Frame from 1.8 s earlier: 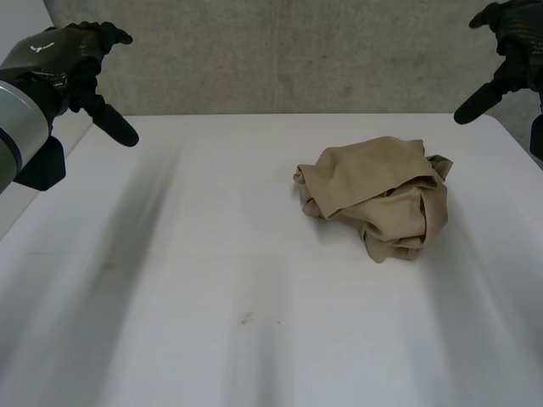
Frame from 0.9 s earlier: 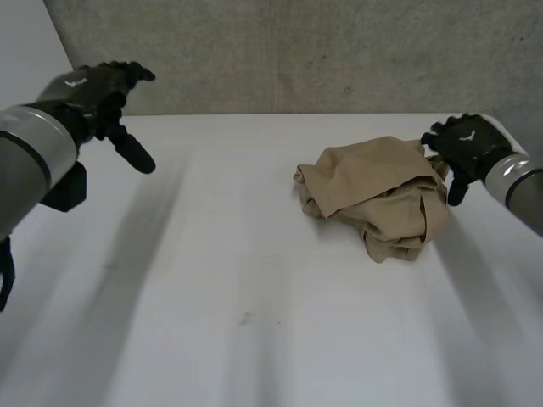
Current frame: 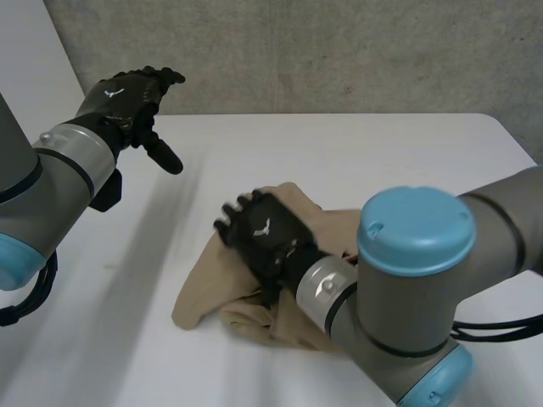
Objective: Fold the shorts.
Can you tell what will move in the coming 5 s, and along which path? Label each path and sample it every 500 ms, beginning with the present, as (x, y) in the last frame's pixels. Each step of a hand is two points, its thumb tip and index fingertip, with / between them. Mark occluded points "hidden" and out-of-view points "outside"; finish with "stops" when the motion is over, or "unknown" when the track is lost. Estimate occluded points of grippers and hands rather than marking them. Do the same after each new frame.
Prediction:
khaki shorts: (287, 273) (291, 272) (291, 272) (296, 214) (300, 156) (267, 174) (293, 224) (293, 233) (294, 228) (295, 222) (296, 216)
left robot hand: (177, 169)/(182, 80) (186, 237)/(197, 155) (198, 334)/(211, 253) (173, 216)/(185, 152) (149, 98)/(160, 52) (146, 49)/(154, 17) (199, 101)/(202, 22) (196, 212)/(212, 134) (195, 223)/(212, 147) (194, 235)/(213, 160) (193, 246)/(213, 173)
right robot hand: (270, 298)/(219, 226) (385, 229)/(359, 153) (401, 256)/(371, 198) (445, 159)/(426, 112) (488, 62)/(481, 27) (460, 68)/(446, 21) (371, 120)/(355, 52) (402, 226)/(370, 161) (404, 227)/(378, 175) (407, 228)/(387, 189) (409, 228)/(395, 203)

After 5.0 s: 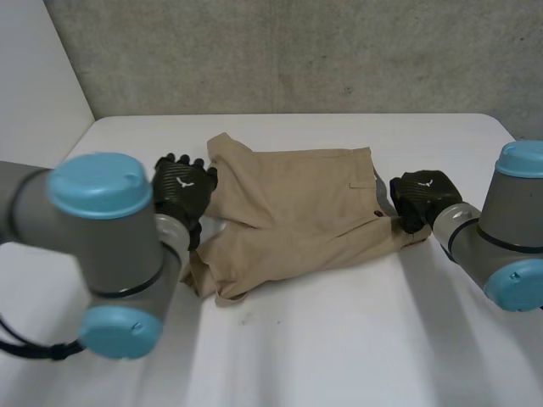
khaki shorts: (296, 216) (295, 217) (294, 220) (289, 230) (284, 239) (281, 244) (280, 244) (279, 237) (265, 204) (268, 231) (270, 215)
left robot hand: (193, 246)/(213, 173) (218, 298)/(226, 237) (217, 282)/(219, 237) (192, 271)/(202, 214) (166, 260)/(184, 191) (159, 279)/(176, 213) (171, 315)/(178, 265) (169, 298)/(176, 271) (146, 226)/(153, 197) (154, 249)/(164, 227) (160, 249)/(170, 222)
right robot hand: (409, 228)/(395, 203) (410, 237)/(395, 210) (409, 245)/(392, 217) (409, 244)/(392, 215) (409, 244)/(393, 213) (403, 270)/(382, 234) (394, 311)/(368, 267) (391, 293)/(373, 267) (401, 220)/(389, 192) (391, 241)/(373, 212) (390, 240)/(374, 213)

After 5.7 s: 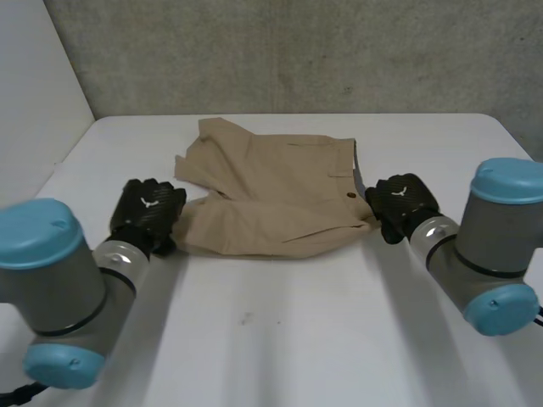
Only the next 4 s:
khaki shorts: (273, 193) (277, 208) (277, 209) (279, 208) (280, 214) (281, 224) (282, 223) (282, 219) (283, 215)
left robot hand: (169, 248)/(179, 215) (170, 294)/(181, 248) (181, 277)/(190, 248) (170, 271)/(179, 244) (174, 237)/(184, 213) (189, 186)/(200, 163) (188, 195)/(197, 156) (184, 219)/(189, 159) (180, 243)/(181, 163)
right robot hand: (389, 238)/(374, 214) (402, 255)/(388, 233) (401, 262)/(387, 239) (401, 264)/(386, 242) (406, 246)/(391, 223) (415, 215)/(400, 191) (409, 221)/(398, 197) (399, 236)/(392, 212) (389, 252)/(386, 226)

